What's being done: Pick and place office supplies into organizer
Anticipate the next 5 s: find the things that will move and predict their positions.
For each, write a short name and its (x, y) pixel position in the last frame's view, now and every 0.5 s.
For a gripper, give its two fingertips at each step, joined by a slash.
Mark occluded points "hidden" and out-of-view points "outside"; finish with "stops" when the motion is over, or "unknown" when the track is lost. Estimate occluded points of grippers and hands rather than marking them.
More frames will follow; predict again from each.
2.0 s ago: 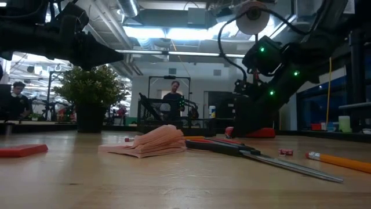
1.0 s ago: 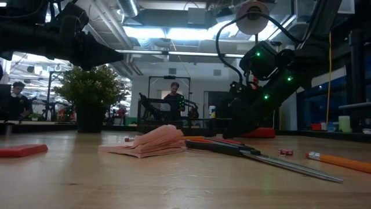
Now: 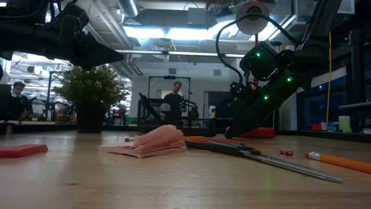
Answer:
robot's left gripper: (124, 57)/(124, 57) (124, 57)/(124, 57) (124, 57)/(124, 57) (124, 57)/(124, 57) (124, 55)/(124, 55) (124, 55)/(124, 55) (124, 55)/(124, 55) (124, 55)/(124, 55) (124, 55)/(124, 55) (121, 50)/(121, 50) (120, 47)/(120, 47)
robot's right gripper: (226, 135)/(228, 135) (219, 128)/(221, 128) (200, 94)/(202, 95) (179, 89)/(181, 90) (158, 100)/(161, 100) (160, 115)/(162, 115) (161, 115)/(163, 114) (162, 115)/(166, 114) (157, 96)/(161, 96) (153, 77)/(156, 78) (183, 44)/(184, 44)

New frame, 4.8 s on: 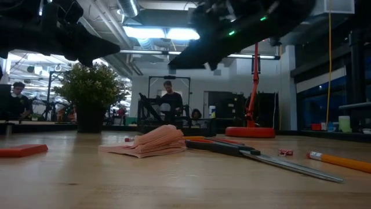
robot's left gripper: (120, 48)/(120, 48) (120, 47)/(120, 47) (120, 47)/(120, 47) (120, 48)/(120, 48) (120, 50)/(120, 50) (120, 52)/(120, 52) (119, 55)/(119, 55) stops
robot's right gripper: (169, 62)/(169, 62) (205, 48)/(205, 48) (225, 38)/(225, 38) (250, 35)/(250, 35) (250, 49)/(250, 49) (224, 85)/(225, 87) (220, 117)/(223, 119) (217, 137)/(221, 137) (216, 137)/(219, 136) (212, 134)/(215, 134) (210, 138)/(212, 137)

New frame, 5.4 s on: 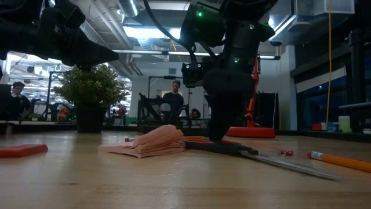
red and black scissors: (248, 154) (242, 152) (237, 140) (228, 118) (212, 76) (198, 45) (192, 36) (192, 36) (192, 36) (193, 37) (194, 38)
robot's left gripper: (118, 57)/(118, 56) (118, 57)/(118, 56) (119, 57)/(118, 56) (119, 51)/(119, 51) (123, 30)/(123, 30) (137, 12)/(137, 11) (160, 4)/(160, 1) (163, 14)/(164, 4) (169, 18)/(170, 6) (185, 20)/(187, 9) (185, 13)/(186, 5)
robot's right gripper: (216, 154)/(217, 151) (213, 145)/(213, 145) (213, 142)/(213, 142) (204, 98)/(204, 98) (202, 37)/(203, 37) (196, 19)/(197, 18) (191, 11)/(192, 11) stops

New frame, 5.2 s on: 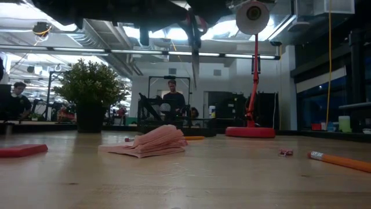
red and black scissors: (194, 39) (187, 43) (177, 43) (169, 44) (168, 48) (168, 48) (167, 51) (170, 62) (169, 75) (162, 85) (166, 97)
robot's left gripper: (185, 14)/(185, 12) (184, 14)/(184, 13) (170, 12)/(170, 11) (164, 21)/(165, 21) (163, 24)/(164, 24) (163, 26)/(163, 26) (163, 27)/(163, 27) (166, 44)/(167, 43) (163, 57)/(164, 57) (155, 66)/(156, 66) (154, 71)/(156, 70)
robot's right gripper: (194, 9)/(194, 9) (191, 10)/(194, 6) outside (223, 20)/(224, 19) (227, 43)/(227, 43) (176, 32)/(176, 32) (178, 23)/(178, 23) (203, 17)/(203, 17) (204, 20)/(204, 20) (203, 17)/(203, 17) (203, 17)/(203, 17)

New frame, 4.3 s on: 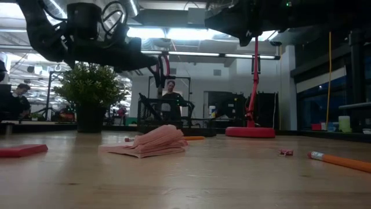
red and black scissors: (161, 81) (164, 93) (166, 101) stops
robot's left gripper: (155, 62)/(156, 62) (155, 70)/(156, 70) (152, 67)/(155, 66) (152, 36)/(155, 34) (134, 12)/(134, 12) outside outside outside outside outside outside
robot's right gripper: (204, 20)/(204, 20) (203, 17)/(203, 17) (203, 17)/(203, 17) (202, 12)/(202, 12) (202, 8)/(202, 8) outside outside (329, 16)/(329, 16) (360, 55)/(363, 59) outside (331, 159)/(355, 152)

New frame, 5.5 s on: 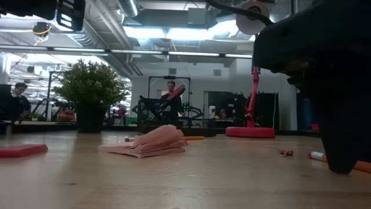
orange pencil: (346, 163) (346, 163) (344, 163) (340, 162) (332, 152) (314, 107) (266, 37) (227, 6) hidden hidden hidden
small red binder clip: (286, 153) (286, 153) (286, 153) (286, 153) (283, 152) (278, 151) stops
robot's right gripper: (340, 184)/(367, 178) (338, 181)/(362, 177) (344, 180)/(353, 178) (339, 168)/(342, 167) (316, 157)/(319, 157) (261, 99)/(264, 99) (208, 4)/(211, 5) outside outside outside outside

